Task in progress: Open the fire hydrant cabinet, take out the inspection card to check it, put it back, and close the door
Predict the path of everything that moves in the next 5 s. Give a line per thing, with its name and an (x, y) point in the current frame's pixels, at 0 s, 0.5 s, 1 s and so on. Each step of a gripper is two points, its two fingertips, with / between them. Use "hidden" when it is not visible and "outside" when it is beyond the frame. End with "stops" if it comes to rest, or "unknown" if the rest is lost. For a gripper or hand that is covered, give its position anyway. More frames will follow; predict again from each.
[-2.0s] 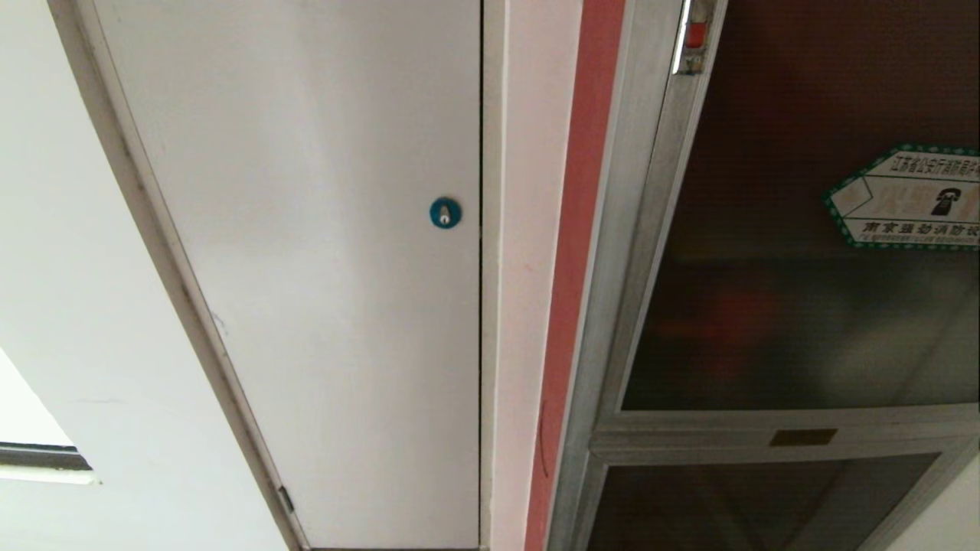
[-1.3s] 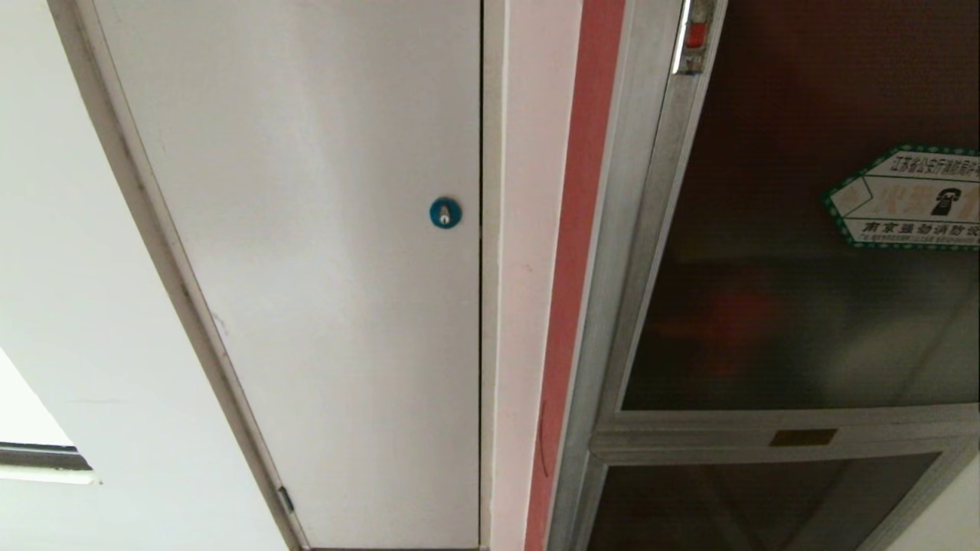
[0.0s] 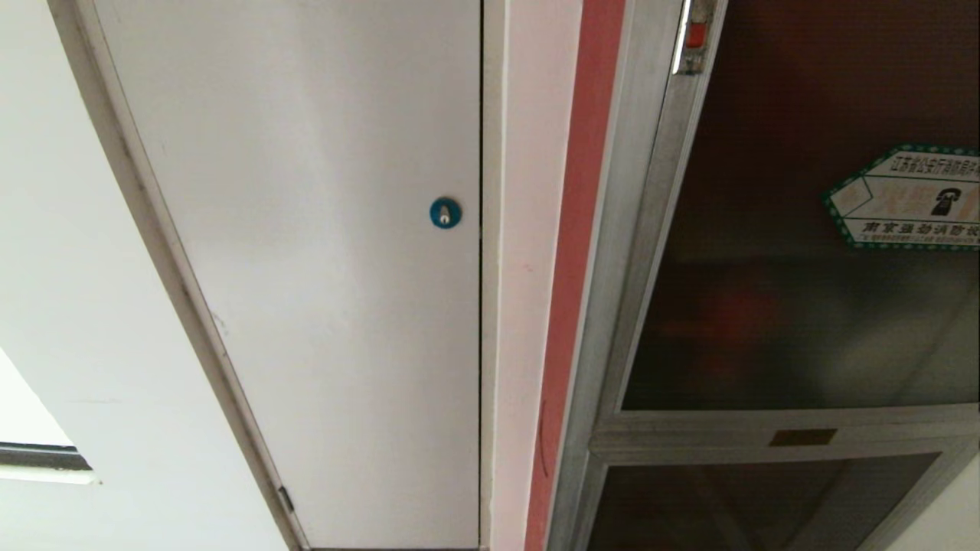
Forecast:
right gripper: outside outside (743, 14)/(741, 24) (719, 22)/(717, 32) (697, 29)/(695, 38) (694, 34)/(693, 43) (704, 68)/(703, 77) (709, 89)/(707, 100) (700, 54)/(697, 65) (691, 19)/(686, 30) (683, 6)/(679, 16)

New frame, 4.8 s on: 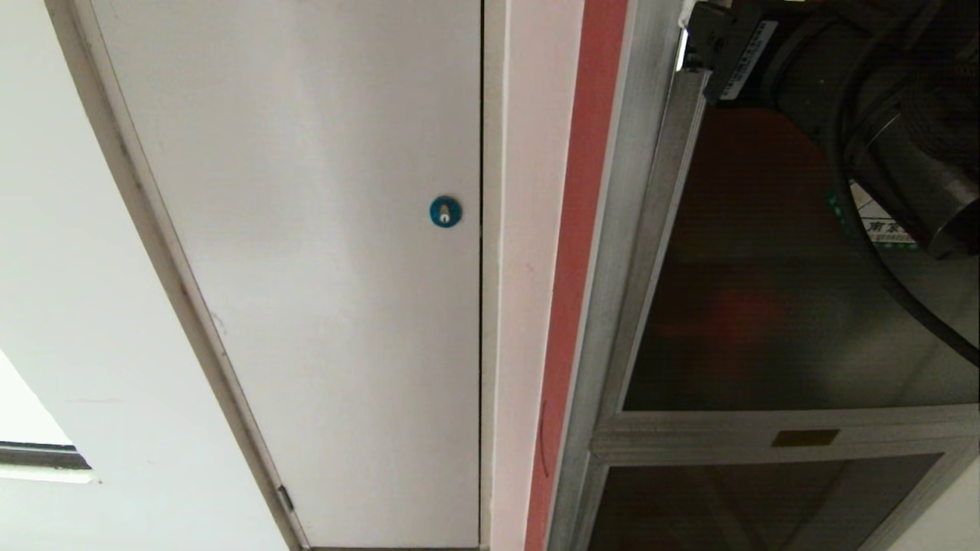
right gripper: (686, 8)/(681, 18) (680, 5)/(675, 14) (681, 3)/(678, 13) (684, 5)/(681, 14) (698, 2)/(694, 11) (753, 0)/(748, 2) (761, 1)/(756, 9) (708, 4)/(704, 14) (680, 2)/(675, 11) (680, 10)/(675, 19) (681, 11)/(678, 20)

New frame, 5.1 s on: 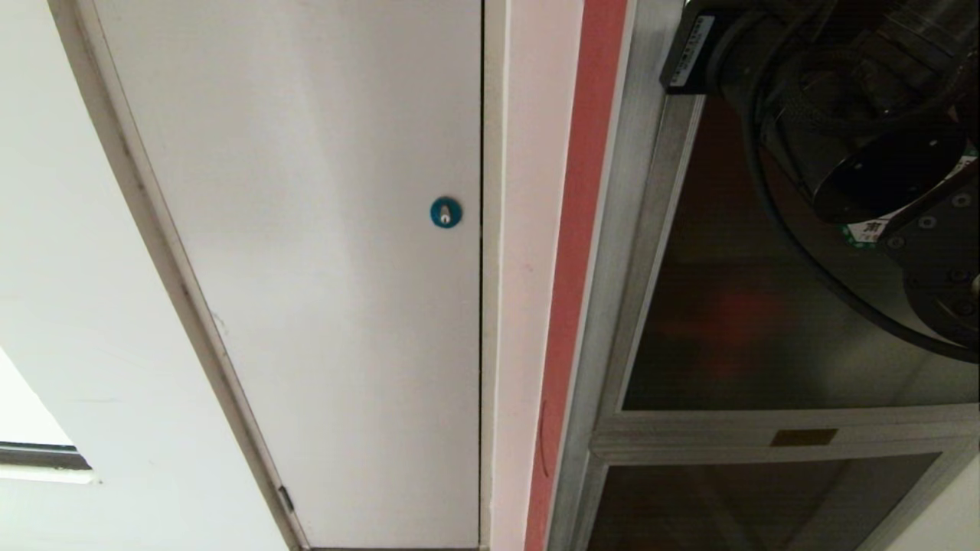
right gripper: (681, 11)/(678, 20) (691, 9)/(688, 19) (710, 4)/(706, 13) (729, 1)/(726, 10) (745, 1)/(741, 9) (741, 7)/(736, 17) (767, 13)/(762, 24) (840, 19)/(834, 31) outside outside outside

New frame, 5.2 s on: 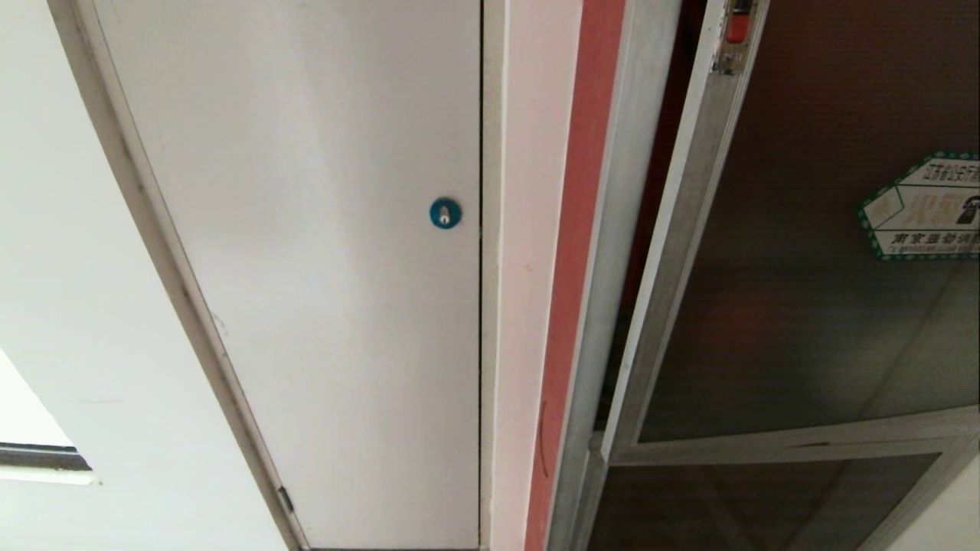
left gripper: outside outside outside outside outside outside outside (219, 277)/(220, 284) (470, 236)/(470, 242) (574, 247)/(575, 253) (600, 258)/(602, 263)

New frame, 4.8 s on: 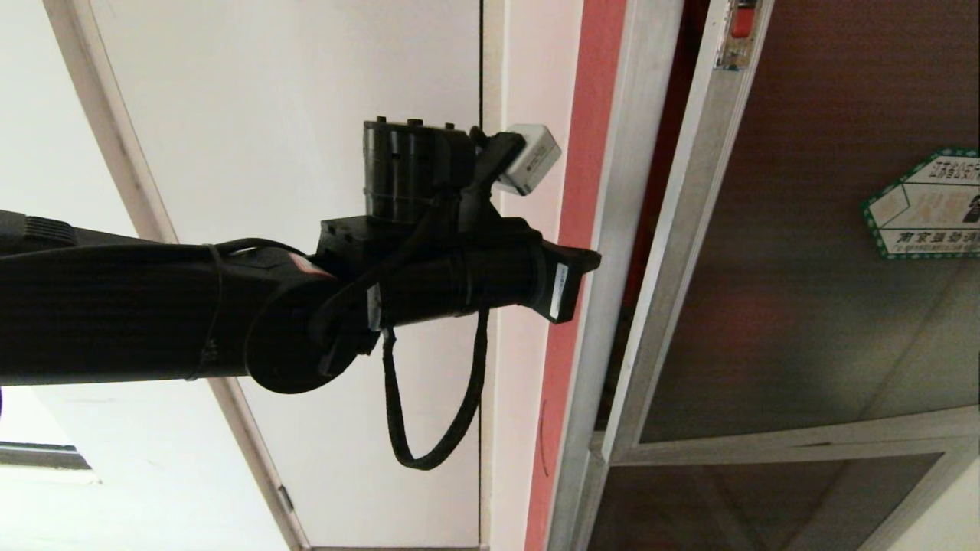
glass cabinet door with metal frame: (830, 236) (830, 236) (830, 236) (834, 238) (857, 262) hidden hidden hidden (965, 451) (946, 493) (946, 493)
left gripper: (596, 257)/(597, 262) (608, 260)/(611, 265) (630, 265)/(633, 269) (650, 269)/(653, 274) (715, 301)/(719, 306) (802, 357)/(806, 363) (888, 421)/(890, 428) (974, 486)/(974, 493) (911, 467)/(919, 474) (596, 334)/(599, 340) (403, 315)/(404, 321)

